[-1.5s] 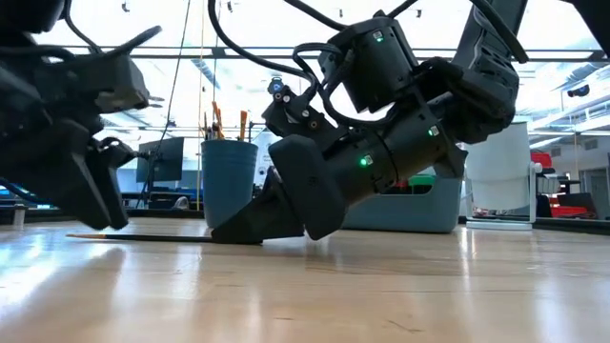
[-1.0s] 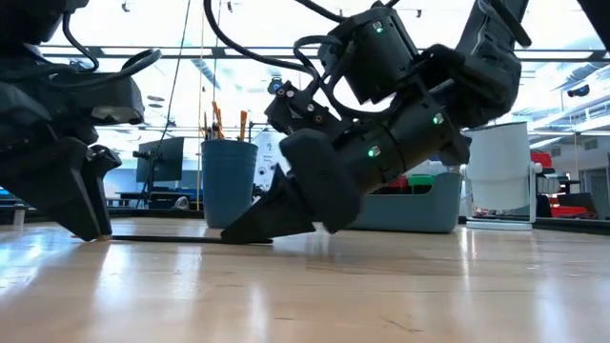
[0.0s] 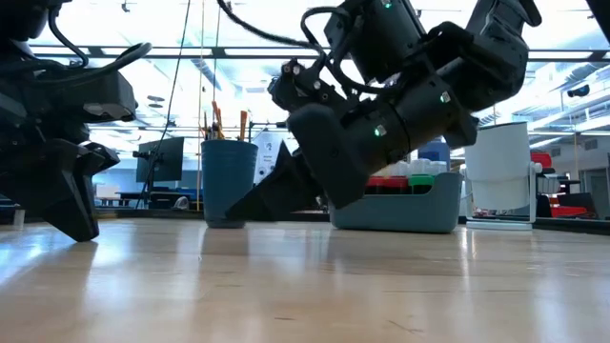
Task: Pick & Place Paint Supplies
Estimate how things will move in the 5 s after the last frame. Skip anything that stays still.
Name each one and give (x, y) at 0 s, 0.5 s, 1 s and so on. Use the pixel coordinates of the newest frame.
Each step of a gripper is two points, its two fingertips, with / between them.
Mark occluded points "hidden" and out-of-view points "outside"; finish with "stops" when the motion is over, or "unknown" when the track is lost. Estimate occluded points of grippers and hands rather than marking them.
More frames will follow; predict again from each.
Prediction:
black-handled paintbrush: (188, 214) (187, 219) (186, 224) (186, 227) (187, 226) (188, 226) (204, 220) (213, 204) (212, 193) stops
robot's left gripper: (78, 247)/(74, 248) (82, 244)/(82, 244) (89, 240)/(88, 240) (95, 236)/(95, 237) (96, 236)/(96, 236) (97, 235)/(97, 235) (107, 230)/(107, 230) (136, 169)/(136, 169) (137, 166)/(137, 166) (143, 166)/(143, 166) (142, 167)/(142, 167)
robot's right gripper: (230, 216)/(230, 216) (233, 214)/(233, 214) (220, 140)/(225, 144) (236, 184)/(242, 185) (252, 108)/(253, 109) (258, 200)/(264, 197) (274, 213)/(274, 213) (283, 155)/(286, 156) (216, 81)/(219, 95) (157, 153)/(175, 168) (160, 174)/(163, 176)

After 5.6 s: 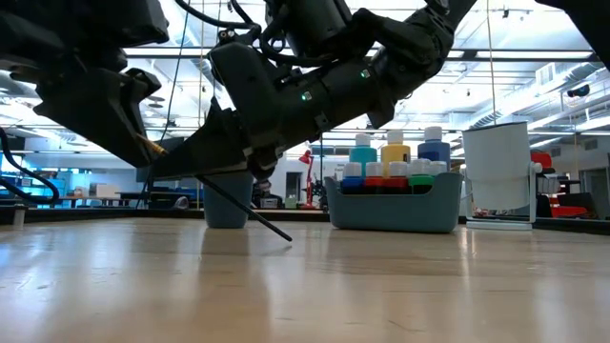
black-handled paintbrush: (213, 188) (247, 149) (287, 3) (256, 49) (227, 106) (223, 151) (225, 163) stops
robot's left gripper: (149, 164)/(145, 165) (161, 150)/(153, 151) (190, 37)/(189, 31) (197, 18)/(198, 13) (198, 21)/(200, 16) (199, 21)/(200, 16) outside (167, 6)/outside (176, 11)/(174, 4) (164, 30)/(162, 24) (168, 56)/(166, 52)
robot's right gripper: (159, 170)/(160, 170) (207, 149)/(207, 150) outside (243, 39)/(243, 39) (212, 85)/(213, 86) (211, 99)/(217, 103) (219, 44)/(224, 49) (306, 0)/(307, 4) outside (468, 6)/(464, 10) (485, 15)/(481, 19)

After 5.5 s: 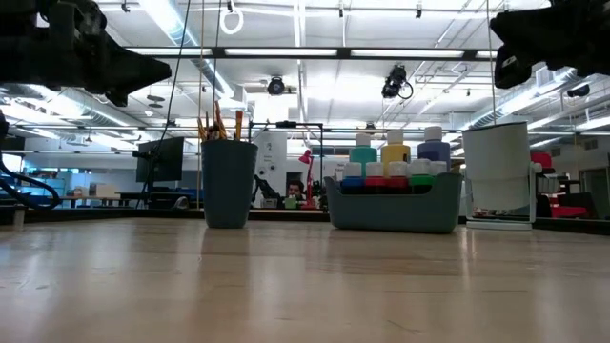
robot's left gripper: (171, 71)/(169, 67) (171, 74)/(169, 71) (171, 67)/(169, 63) (170, 80)/(168, 77) (165, 98)/(162, 96) stops
robot's right gripper: (493, 22)/(488, 26) (509, 22)/(502, 26) (515, 27)/(508, 32) (519, 47)/(512, 50) stops

